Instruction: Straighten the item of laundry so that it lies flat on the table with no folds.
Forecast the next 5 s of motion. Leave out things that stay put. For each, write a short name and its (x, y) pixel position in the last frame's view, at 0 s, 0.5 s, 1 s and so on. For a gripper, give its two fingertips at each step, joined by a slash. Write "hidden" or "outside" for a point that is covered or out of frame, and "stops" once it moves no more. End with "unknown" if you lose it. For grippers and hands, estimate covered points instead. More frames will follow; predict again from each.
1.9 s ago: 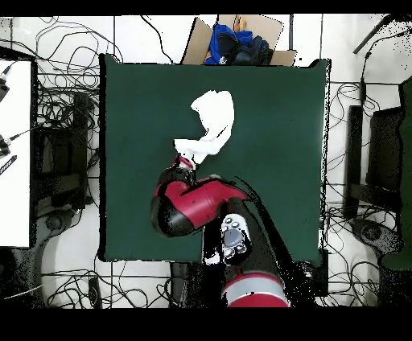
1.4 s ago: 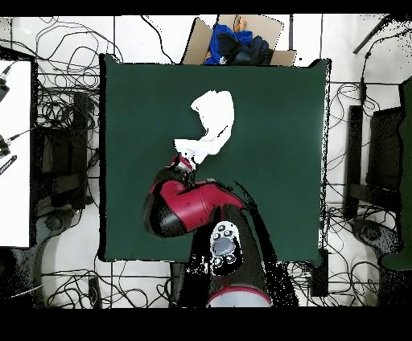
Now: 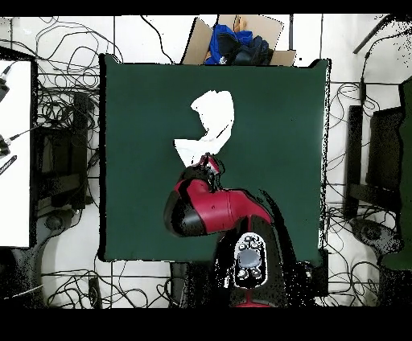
gripper: (205, 156)/(205, 156) (209, 156)/(209, 156) (211, 153)/(211, 153) (203, 140)/(203, 140) (194, 144)/(194, 144) (186, 149)/(186, 149) (180, 156)/(180, 156) (182, 159)/(182, 159) (186, 156)/(186, 156) (186, 152)/(186, 152) (187, 152)/(187, 152)

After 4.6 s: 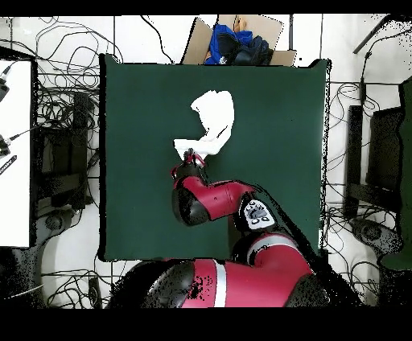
gripper: (186, 152)/(186, 152) (187, 152)/(187, 152) (188, 152)/(188, 152) (188, 152)/(188, 152) (187, 152)/(188, 151) (184, 155)/(191, 148) (183, 154)/(190, 147) (181, 150)/(188, 143) (182, 149)/(189, 142) (183, 148)/(189, 141) (186, 145)/(186, 145)

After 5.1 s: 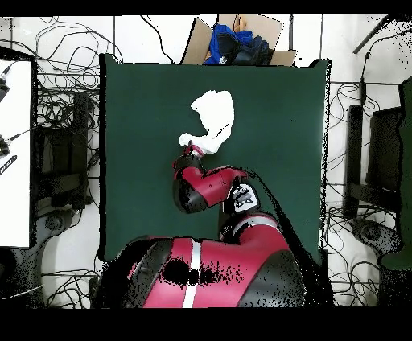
white cloth: (210, 126) (213, 126) (215, 126) (213, 136) (211, 152) (209, 143) (205, 134) (189, 134) (174, 159) (201, 156) (206, 157)
gripper: (186, 145)/(186, 145) (193, 146)/(193, 146) (210, 154)/(210, 154) (209, 159)/(209, 159) (210, 160)/(210, 160) (210, 143)/(210, 143) (204, 130)/(204, 130) (184, 130)/(184, 130) (164, 156)/(164, 156) (198, 157)/(198, 157) (202, 157)/(202, 157)

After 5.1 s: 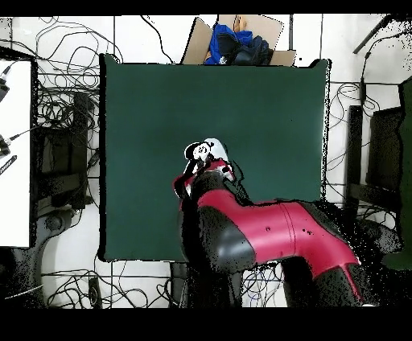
white cloth: (206, 158) (200, 158) (198, 157) (199, 154) (195, 153) (195, 151) (196, 149) (194, 149) (195, 143) (190, 134) (188, 123)
gripper: (201, 158)/(201, 158) (194, 158)/(194, 158) (194, 155)/(194, 155) (195, 152)/(195, 152) (186, 150)/(186, 150) (188, 147)/(188, 147) (188, 145)/(188, 145) (182, 144)/(182, 144) (186, 136)/(186, 136) (177, 127)/(177, 127) (182, 115)/(182, 115)

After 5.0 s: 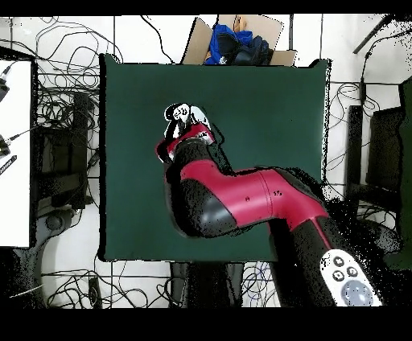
white cloth: (188, 123) (187, 107) (158, 89) (149, 89) (156, 96) (165, 97) (172, 98) (182, 103) (189, 110) (191, 114) (194, 119)
gripper: (182, 116)/(182, 116) (175, 96)/(175, 96) (146, 78)/(146, 78) (140, 80)/(140, 80) (153, 89)/(153, 89) (165, 93)/(165, 93) (185, 97)/(185, 97) (197, 113)/(197, 113) (199, 129)/(199, 129) (199, 134)/(199, 134) (201, 144)/(201, 144)

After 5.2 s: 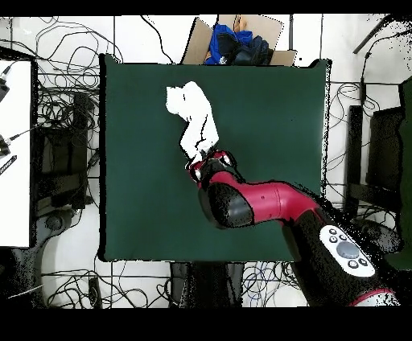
white cloth: (195, 121) (199, 129) (202, 134) (205, 138) (207, 143) stops
gripper: (203, 150)/(203, 150) (209, 163)/(209, 163) (217, 167)/(217, 167) (216, 173)/(227, 167) (216, 173)/(227, 167) (228, 165)/(240, 158) (223, 157)/(236, 150) (218, 157)/(230, 149) (203, 157)/(214, 148) (201, 154)/(211, 145) (202, 150)/(213, 142)

